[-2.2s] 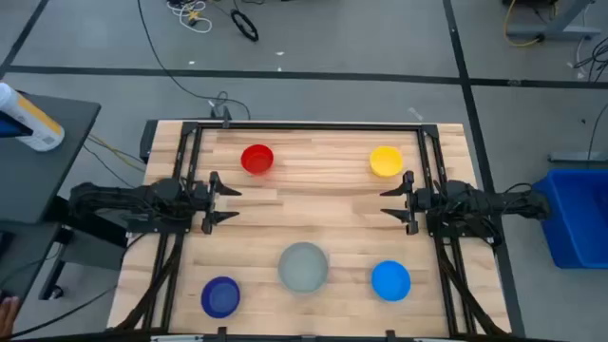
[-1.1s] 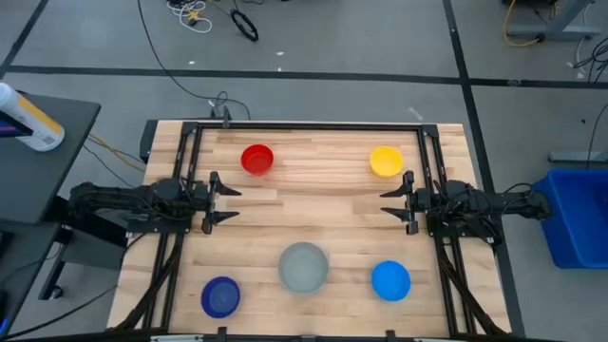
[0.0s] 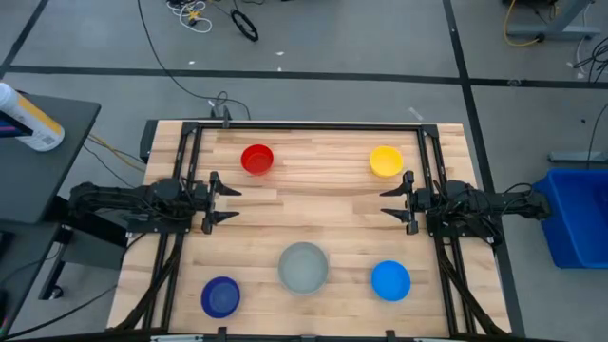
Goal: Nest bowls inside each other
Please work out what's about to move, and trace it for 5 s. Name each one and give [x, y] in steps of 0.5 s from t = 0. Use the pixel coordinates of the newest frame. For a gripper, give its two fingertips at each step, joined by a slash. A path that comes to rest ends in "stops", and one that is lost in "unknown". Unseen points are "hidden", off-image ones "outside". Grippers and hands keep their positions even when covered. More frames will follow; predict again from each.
robot's left gripper: [242, 195]/[240, 213] [242, 195]/[240, 213] [242, 194]/[239, 213] [241, 188]/[241, 205] [240, 184]/[241, 202] [239, 181]/[242, 199] stops
robot's right gripper: [380, 209]/[379, 195] [380, 209]/[379, 196] [380, 206]/[380, 193] [381, 205]/[380, 191] [379, 196]/[380, 186] [370, 220]/[368, 212] [344, 250]/[342, 240] [353, 253]/[354, 243] [376, 204]/[382, 193] [376, 224]/[379, 214] [385, 259]/[386, 250]

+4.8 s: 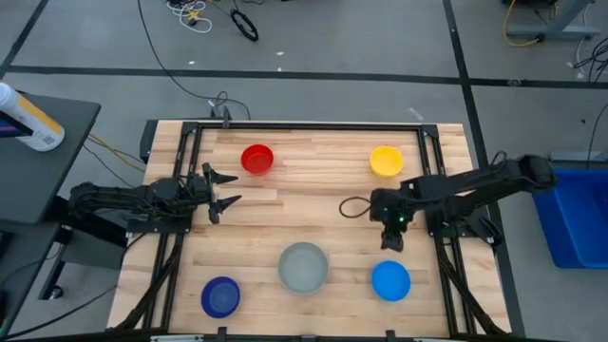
light blue bowl: [390, 281] [390, 281] [390, 281] [390, 283] [390, 284] [375, 269] [351, 252] [331, 259] [312, 265] [302, 269] [303, 270]
robot's right gripper: [383, 249]/[384, 241] [387, 261]/[389, 252] [391, 266]/[394, 256] [392, 269]/[394, 262] [392, 268]/[393, 263] [372, 259]/[372, 259] [361, 220]/[361, 219] [329, 222]/[329, 222] [301, 240]/[301, 240] [302, 249]/[302, 249] [307, 248]/[307, 248]

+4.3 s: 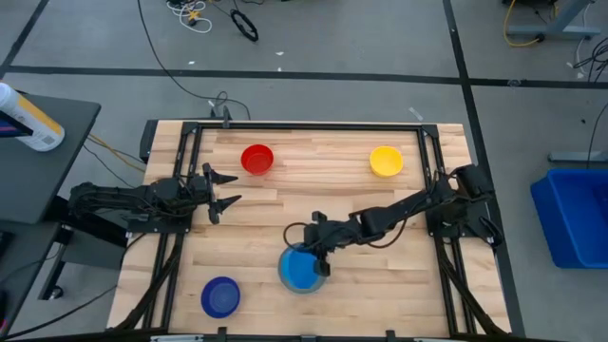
light blue bowl: [302, 269] [303, 270] [304, 271] [305, 272] [309, 259] [311, 251] stops
yellow bowl: [386, 161] [386, 161] [386, 161] [386, 161] [386, 161] [386, 161] [386, 161] [386, 161] hidden hidden [347, 163]
large gray bowl: [303, 268] [303, 268] [303, 268] [303, 268] [306, 255] [308, 248] stops
robot's right gripper: [299, 249]/[299, 249] [306, 247]/[306, 247] [307, 253]/[307, 253] [305, 256]/[306, 247] [298, 237]/[300, 226] [306, 207]/[310, 195] [341, 187]/[346, 176] [372, 176]/[379, 167] [372, 175]/[378, 168] [372, 176]/[377, 170] [358, 172]/[358, 172]

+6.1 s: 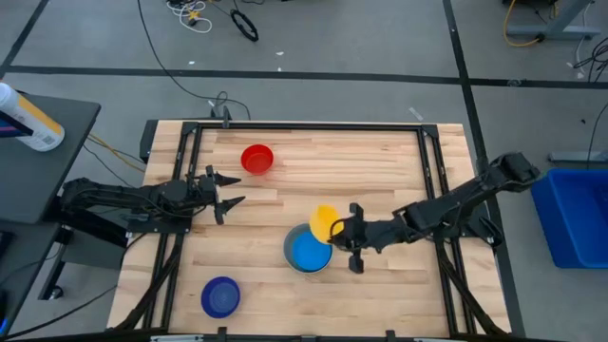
yellow bowl: [326, 224] [314, 245] [312, 246] [311, 249] [312, 250] [312, 249] [312, 247] [314, 246] [313, 249] stops
robot's left gripper: [241, 181]/[245, 197] [241, 181]/[245, 197] [241, 180]/[245, 197] [241, 180]/[245, 197] [241, 180]/[245, 197] [241, 180]/[245, 197] [241, 180]/[245, 197] [241, 180]/[245, 197] [241, 180]/[245, 197] [241, 179]/[245, 195] [243, 173]/[251, 186]
robot's right gripper: [328, 239]/[328, 239] [315, 261]/[315, 261] [313, 262]/[313, 262] [313, 267]/[313, 260] [313, 265]/[313, 258] [315, 266]/[315, 259] [316, 263]/[316, 263] [317, 265]/[317, 265] [313, 264]/[313, 258] [294, 238]/[294, 226] [308, 211]/[309, 198]

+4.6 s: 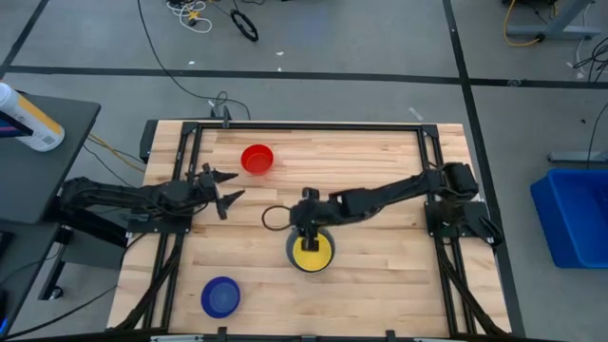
red bowl: [257, 160] [257, 160] [257, 160] [259, 160] [270, 163] [281, 175] [297, 212] [309, 242] stops
robot's left gripper: [239, 175]/[245, 191] [248, 171]/[256, 184] [262, 165]/[269, 177] [267, 171]/[268, 173] [279, 176]/[279, 177] [289, 191]/[289, 192] [292, 235]/[292, 235] [308, 263]/[307, 263] [307, 259]/[306, 259] [307, 257]/[305, 262] [310, 246]/[307, 262]
robot's right gripper: [294, 230]/[295, 219] [311, 209]/[313, 196] [334, 215]/[337, 202] [347, 223]/[351, 212] [356, 222]/[360, 214] [361, 240]/[362, 230] [371, 229]/[371, 221] stops

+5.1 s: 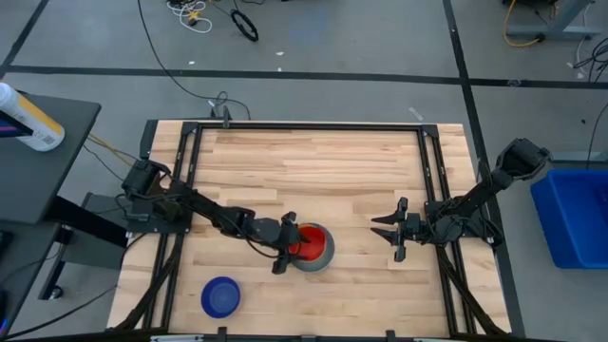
robot's left gripper: [309, 242]/[307, 258] [307, 239]/[305, 255] [314, 240]/[311, 259] [317, 246]/[316, 248] [317, 242]/[317, 242] [326, 244]/[326, 245] [310, 244]/[310, 244] [242, 255]/[242, 255] [228, 266]/[226, 277] [227, 267]/[224, 284] [225, 271]/[223, 281]

